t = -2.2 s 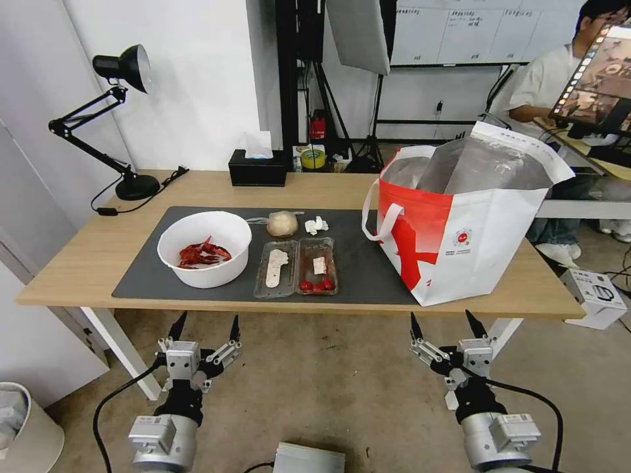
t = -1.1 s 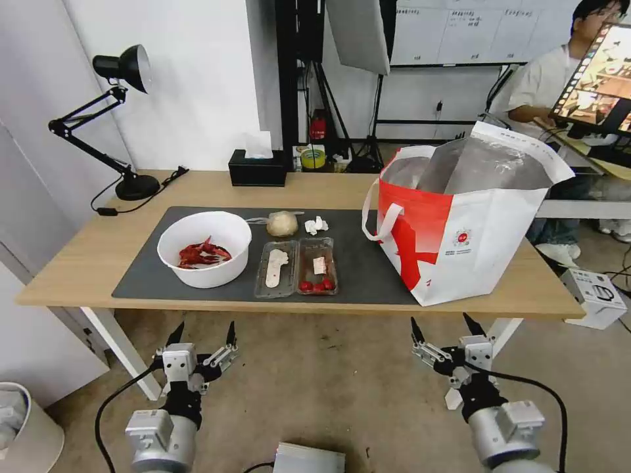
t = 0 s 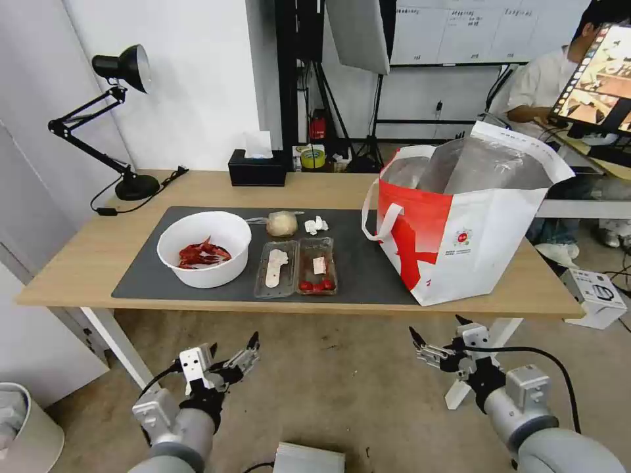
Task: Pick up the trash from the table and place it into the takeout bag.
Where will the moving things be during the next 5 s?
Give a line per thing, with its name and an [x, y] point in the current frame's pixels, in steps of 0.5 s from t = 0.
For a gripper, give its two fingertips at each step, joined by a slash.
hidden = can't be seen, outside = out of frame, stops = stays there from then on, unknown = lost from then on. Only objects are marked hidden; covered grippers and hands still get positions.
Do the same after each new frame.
robot's left gripper: [214, 347]/[257, 334] [234, 339]/[265, 314] [250, 318]/[279, 294] [268, 308]/[296, 285] [279, 301]/[307, 279] [282, 301]/[310, 278] [284, 303]/[311, 280] [283, 302]/[310, 279] [283, 301]/[310, 277] [282, 297]/[307, 272] [277, 296]/[302, 270]
robot's right gripper: [458, 319]/[412, 330] [454, 320]/[409, 333] [451, 322]/[406, 335] [454, 324]/[410, 337] [457, 326]/[412, 338] [458, 326]/[414, 339] stops

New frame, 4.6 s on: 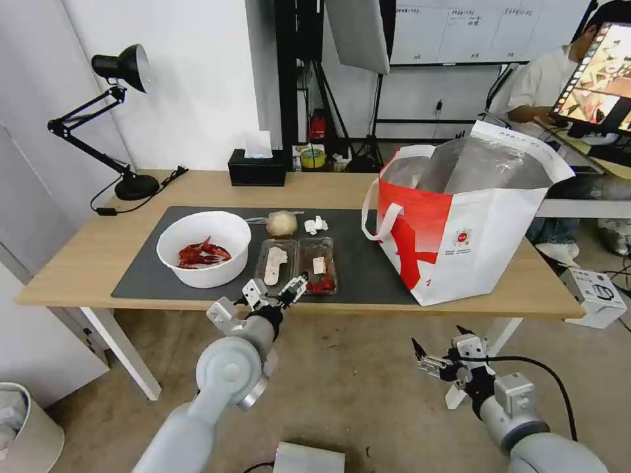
clear plastic clamshell box with tomatoes: [297, 267] [297, 266] [297, 264] [298, 263] [300, 261] [304, 260] [314, 263] stops
robot's left gripper: [282, 298]/[308, 273] [276, 296]/[301, 270] [272, 290]/[296, 264] [270, 280]/[294, 254] [265, 272]/[289, 245] [272, 266]/[297, 240] [299, 265]/[325, 240] [299, 257]/[333, 244] [308, 249]/[326, 258] [331, 264]/[331, 264] [325, 261]/[325, 262]
robot's right gripper: [459, 329]/[414, 342] [458, 332]/[413, 344] [456, 334]/[411, 346] [454, 335]/[410, 347] [453, 336]/[408, 348] [456, 335]/[411, 347] [460, 333]/[415, 345] [462, 331]/[416, 343] [439, 309]/[397, 315] [422, 283]/[391, 278] [408, 258]/[385, 244]

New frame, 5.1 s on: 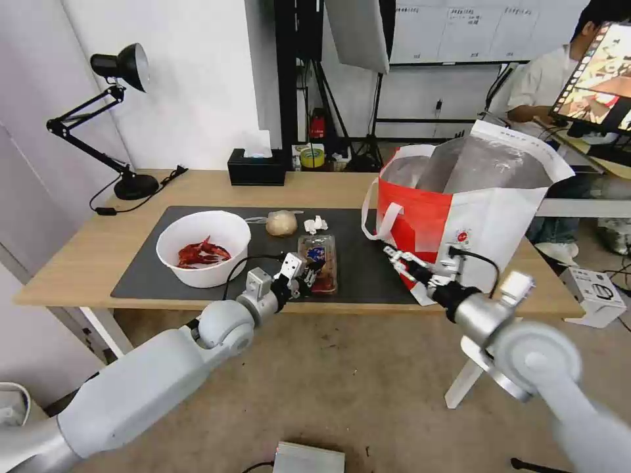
robot's left gripper: [324, 262]/[324, 262] [317, 261]/[317, 262] [314, 263]/[314, 263] [315, 264]/[315, 264] [314, 263]/[314, 263] [315, 261]/[315, 261] [315, 261]/[315, 261] [317, 260]/[317, 260] [319, 260]/[319, 260] [316, 254]/[317, 255] [306, 253]/[306, 253]
robot's right gripper: [402, 258]/[379, 243] [375, 260]/[350, 245] [359, 259]/[332, 244] [348, 257]/[320, 243] [341, 261]/[312, 247] [333, 263]/[304, 251] [328, 262]/[298, 250] [326, 262]/[300, 252] [320, 261]/[307, 256] [316, 262]/[316, 262] [316, 263]/[316, 262]

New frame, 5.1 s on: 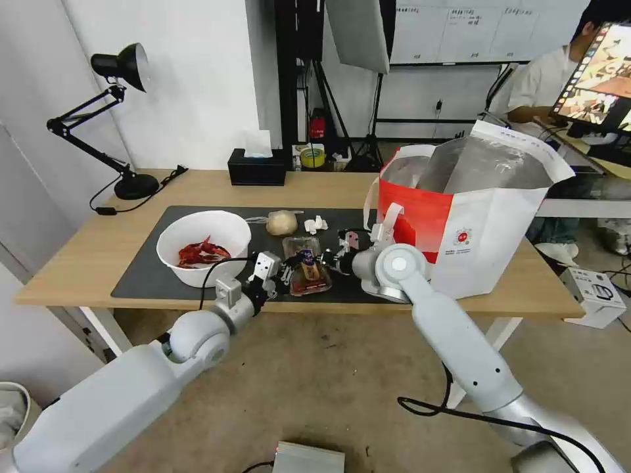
clear plastic clamshell box with tomatoes: [307, 266] [298, 262] [301, 247] [345, 194] [389, 140] [439, 118] [453, 152] [451, 163] hidden hidden hidden
robot's left gripper: [303, 255]/[303, 256] [273, 263]/[275, 263] [247, 267]/[268, 276] [225, 273]/[264, 289] [218, 277]/[257, 293] [224, 276]/[262, 293] [228, 276]/[267, 293] [228, 277]/[267, 294] [227, 278]/[266, 295] [221, 273]/[261, 290] [214, 271]/[254, 288]
robot's right gripper: [315, 262]/[315, 261] [306, 252]/[306, 252] [309, 235]/[309, 235] [330, 175]/[330, 174] [389, 105]/[389, 105] [465, 109]/[465, 109] [465, 145]/[465, 145] [468, 153]/[468, 153] [483, 158]/[466, 150] [459, 116]/[424, 108] [379, 186]/[342, 202]

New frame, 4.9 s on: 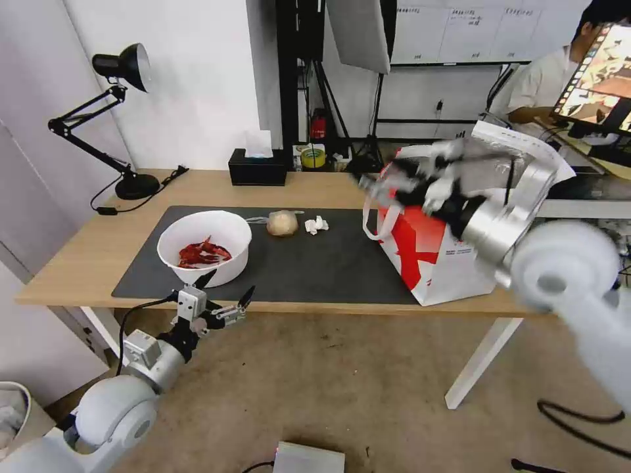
robot's left gripper: [214, 272]/[254, 288] [212, 270]/[252, 287] [191, 278]/[231, 294] [182, 289]/[223, 302] [178, 298]/[220, 309] stops
robot's right gripper: [387, 162]/[349, 175] [382, 259]/[347, 279] [411, 284]/[372, 300] [425, 285]/[385, 297] [426, 290]/[387, 301] [421, 294]/[383, 306] [400, 272]/[363, 286] [350, 259]/[315, 274] [343, 235]/[307, 246] [330, 230]/[295, 238] [330, 222]/[296, 227]

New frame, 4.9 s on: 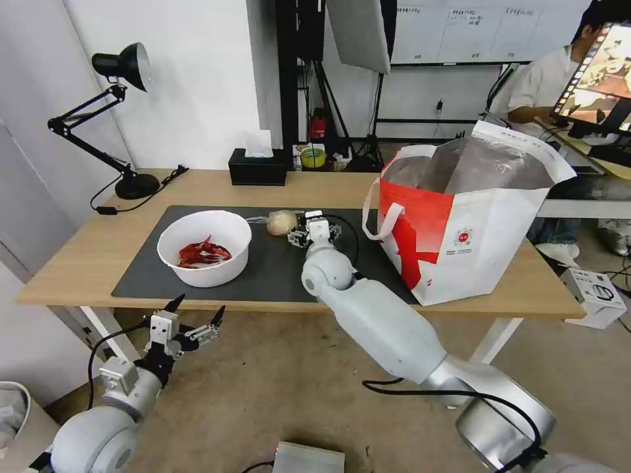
crumpled white tissue: hidden hidden hidden hidden hidden hidden hidden hidden hidden [320, 169] [382, 118]
robot's right gripper: [331, 223]/[296, 228] [335, 217]/[301, 220] [338, 220]/[305, 223] [337, 220]/[305, 223] [336, 222]/[304, 224] [335, 222]/[304, 225] [332, 223]/[304, 226] [321, 225]/[309, 227] [310, 214]/[309, 214] [314, 181]/[314, 181] [387, 98]/[387, 98]

